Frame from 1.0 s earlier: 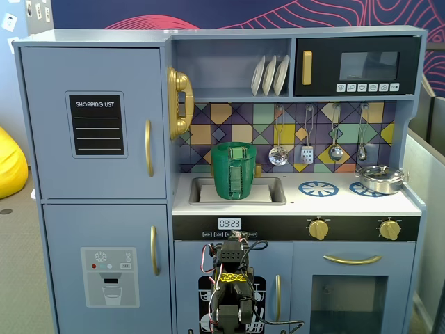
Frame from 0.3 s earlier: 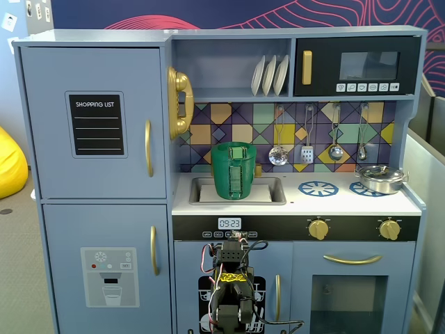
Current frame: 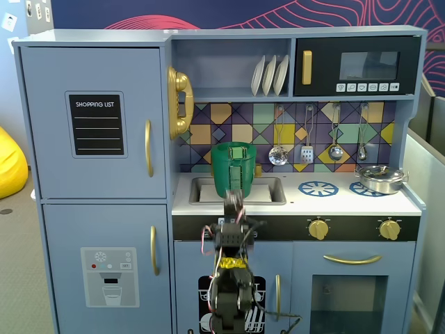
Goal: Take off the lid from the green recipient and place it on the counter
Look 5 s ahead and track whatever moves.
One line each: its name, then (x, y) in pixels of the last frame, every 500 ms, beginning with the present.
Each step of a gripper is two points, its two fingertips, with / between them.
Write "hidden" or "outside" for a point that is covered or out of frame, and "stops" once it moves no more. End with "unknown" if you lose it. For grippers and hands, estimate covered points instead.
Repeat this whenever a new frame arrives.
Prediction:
green round lid: (234, 150) (234, 150) (234, 150) (234, 150) (234, 149) (234, 148) (238, 146) (272, 143) (326, 183) (327, 194) (325, 194)
black robot gripper: (230, 227)/(238, 227) (227, 175)/(247, 175) (227, 159)/(250, 159) (229, 153)/(249, 153) (229, 151)/(248, 151) (229, 150)/(246, 149) (233, 148)/(248, 146) (263, 146)/(277, 143) (314, 183)/(327, 183) (314, 195)/(328, 197) (310, 193)/(329, 195)

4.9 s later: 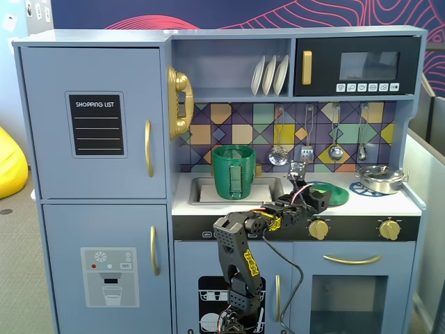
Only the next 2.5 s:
black robot gripper: (311, 194)/(329, 196) (308, 186)/(329, 186) (274, 206)/(293, 207) (243, 228)/(260, 230) (229, 258)/(239, 258) (225, 266)/(234, 266)

